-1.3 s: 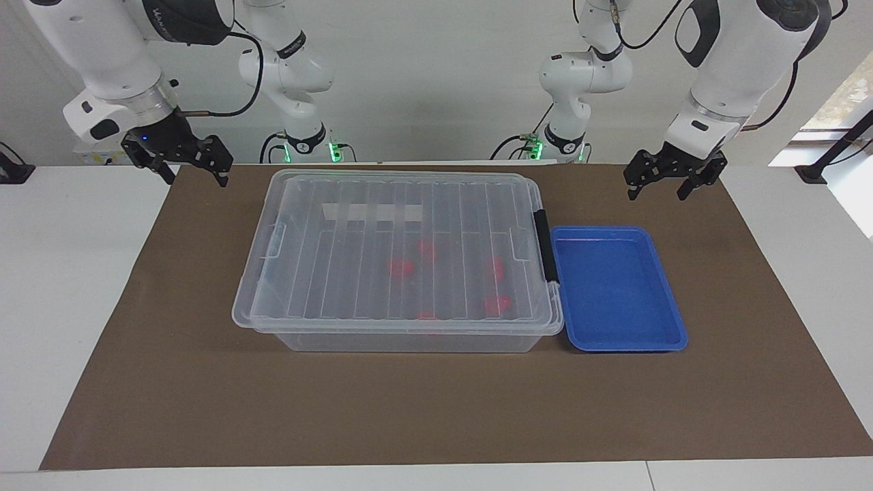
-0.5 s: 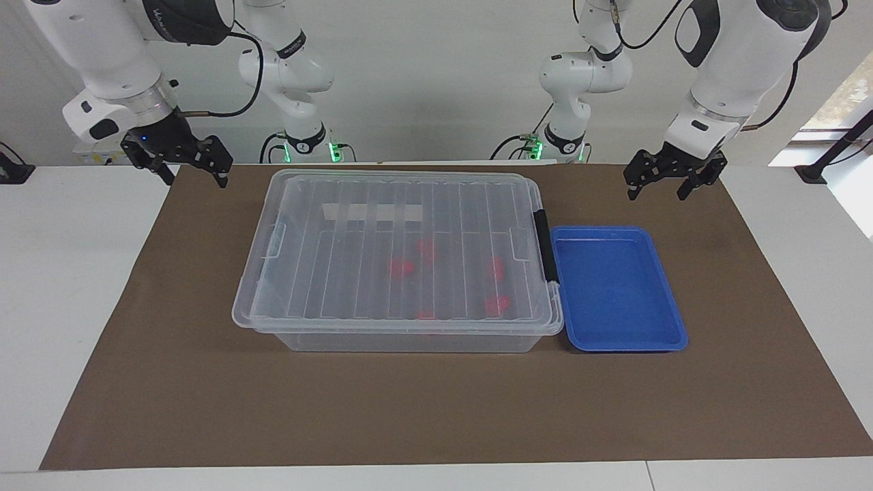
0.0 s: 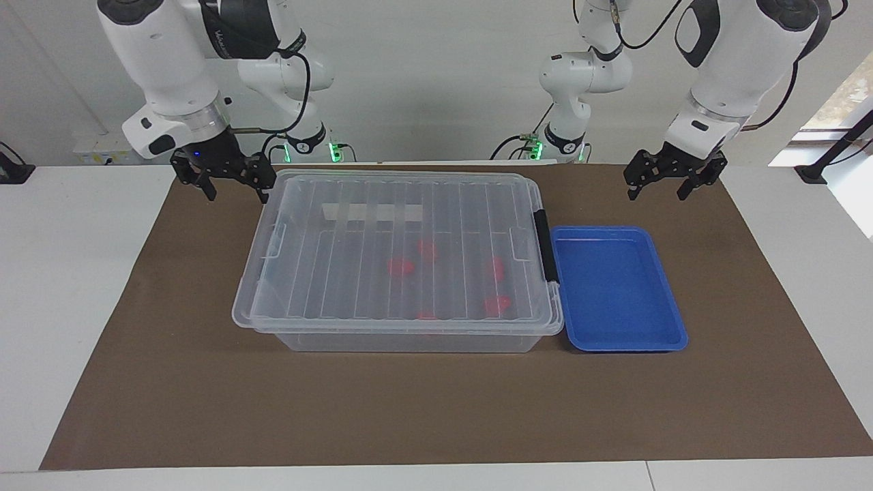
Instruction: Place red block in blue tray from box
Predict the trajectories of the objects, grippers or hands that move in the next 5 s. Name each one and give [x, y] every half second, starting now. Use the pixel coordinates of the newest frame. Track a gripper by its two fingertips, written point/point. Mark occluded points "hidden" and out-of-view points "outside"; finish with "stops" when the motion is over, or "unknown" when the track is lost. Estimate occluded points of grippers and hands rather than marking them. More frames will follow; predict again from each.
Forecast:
clear plastic lid: [398, 248] [397, 248] [396, 248] [393, 248] [365, 248] [339, 247] [325, 247] [297, 246] stops
robot's left gripper: [636, 196]/[683, 195] [636, 196]/[683, 195] [636, 196]/[683, 195] [636, 196]/[683, 195] [636, 196]/[683, 195] [636, 196]/[683, 195] [636, 196]/[682, 195] [590, 199]/[637, 202] [506, 215]/[549, 218] [470, 241]/[508, 243] [468, 257]/[503, 255]
robot's right gripper: [213, 195]/[262, 198] [240, 224]/[285, 227] [236, 229]/[278, 233] [223, 226]/[264, 229] [195, 229]/[237, 231] [167, 229]/[209, 230] [139, 229]/[183, 228] [127, 227]/[172, 226] [127, 227]/[172, 225] [119, 181]/[172, 180] [150, 165]/[201, 165]

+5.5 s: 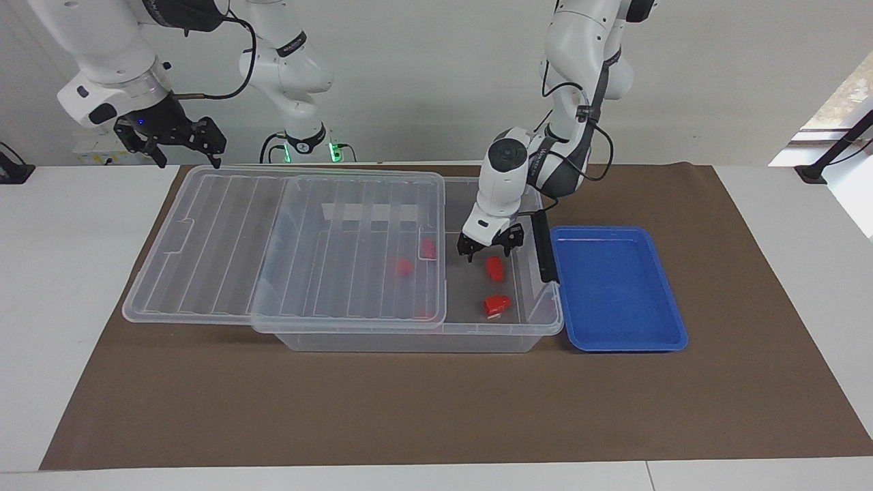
clear plastic lid: [295, 245] [295, 245] [295, 245] [295, 245] [295, 245] [295, 245] [295, 245] [295, 245] [295, 245] [299, 245] [320, 246]
red block: [494, 269] [493, 268] [497, 255] [525, 230] [598, 234] [620, 260] [611, 281] stops
robot's left gripper: [472, 262]/[505, 256] [482, 268]/[497, 264] [489, 249]/[501, 246] [509, 221]/[523, 218] [588, 230]/[602, 227] [621, 253]/[635, 252] [604, 277]/[617, 276] [602, 266]/[639, 265] [630, 232]/[674, 230] [641, 188]/[688, 186] [637, 184]/[683, 183]
robot's right gripper: [164, 163]/[215, 164] [162, 174]/[213, 175] [167, 177]/[217, 179] [167, 179]/[217, 180] [167, 178]/[217, 179] [167, 178]/[217, 179] [157, 183]/[201, 183] [111, 205]/[112, 205] [124, 224]/[124, 224] [159, 236]/[159, 236] [180, 240]/[180, 240]

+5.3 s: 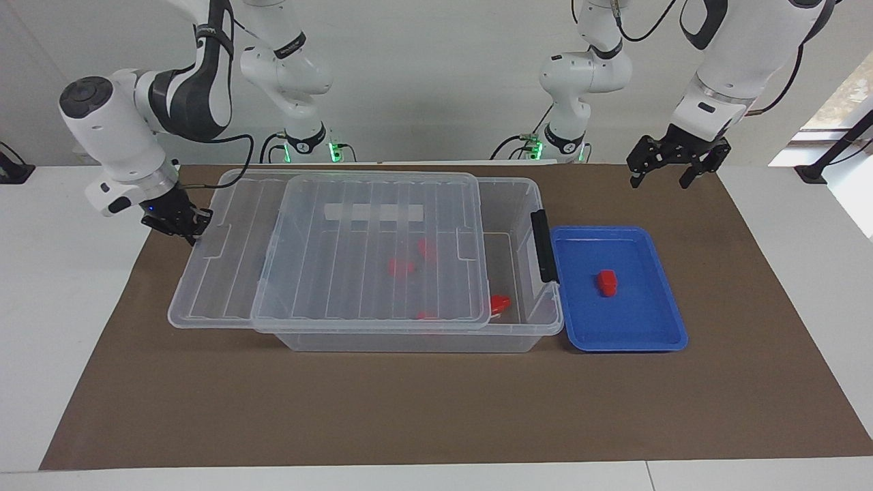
clear plastic lid: [337, 247] [371, 247] [379, 247] [389, 247] [390, 247] [390, 247] [391, 247] [400, 247] stops
robot's right gripper: [197, 243]/[197, 243] [228, 245]/[229, 245] [243, 245]/[243, 245] [248, 245]/[248, 245] [248, 244]/[248, 244] [248, 244]/[248, 244] [249, 244]/[249, 244] [259, 244]/[259, 244] [254, 233]/[254, 233] [214, 165]/[215, 165] [193, 165]/[217, 168]

